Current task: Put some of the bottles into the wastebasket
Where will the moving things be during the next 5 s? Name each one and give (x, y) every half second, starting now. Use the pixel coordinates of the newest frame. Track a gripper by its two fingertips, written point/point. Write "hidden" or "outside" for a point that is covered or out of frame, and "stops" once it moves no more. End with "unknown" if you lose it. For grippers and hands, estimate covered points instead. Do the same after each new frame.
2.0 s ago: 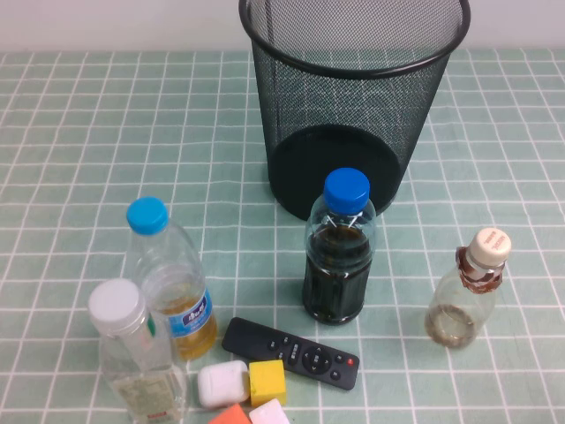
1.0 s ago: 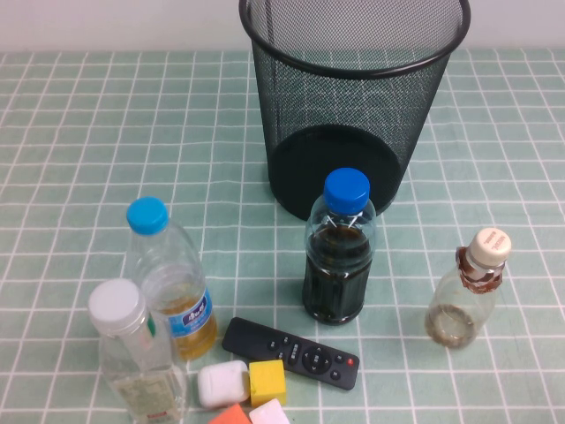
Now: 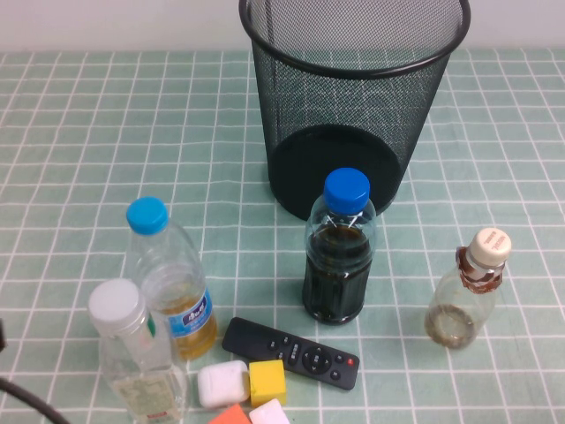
clear square bottle with white cap: (139, 357) (139, 357) (139, 357) (139, 357) (139, 360) (101, 263) (243, 36) (320, 9) (329, 14) (335, 57) (316, 129)
left gripper: outside (112, 248)/(124, 260) (82, 238)/(145, 270) (104, 256)/(174, 288) (138, 283)/(180, 307) (102, 120)/(157, 150) outside outside outside (340, 11)/(381, 11) (360, 18)/(378, 42)

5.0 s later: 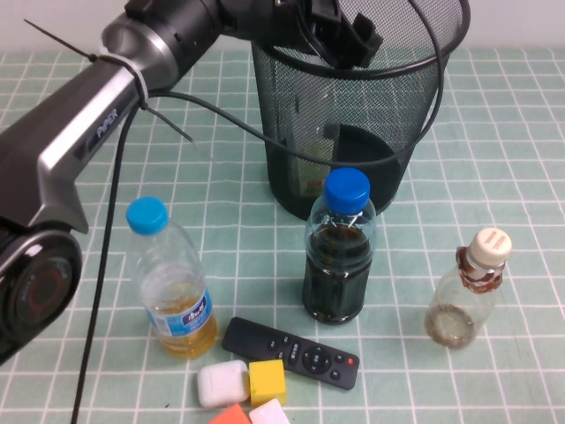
clear square bottle with white cap: (316, 129) (336, 146) (351, 136) (342, 141) stops
small clear bottle with cream cap and brown neck label: (466, 292) (466, 292) (466, 292) (466, 292) (466, 292) (466, 292) (466, 292) (485, 277) (553, 221) hidden (336, 59)
left gripper: (360, 18)/(378, 42) outside outside (55, 52)/(104, 69) (42, 290)/(62, 303) (74, 381)/(85, 391) (82, 396)/(92, 405) stops
right gripper: outside outside outside outside (497, 216)/(524, 197) (472, 226)/(500, 207) (453, 238)/(478, 217) (455, 237)/(478, 211) (503, 162)/(533, 137) outside outside

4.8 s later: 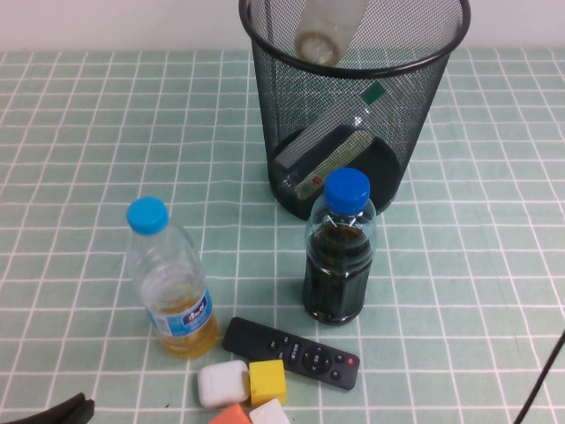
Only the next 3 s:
small clear bottle with cream cap and brown neck label: (334, 19) (340, 119) (388, 143) stops
left gripper: (82, 396)/(92, 405) (82, 396)/(92, 405) (82, 396)/(92, 405) outside outside (1, 388)/(5, 398) (1, 388)/(5, 398)

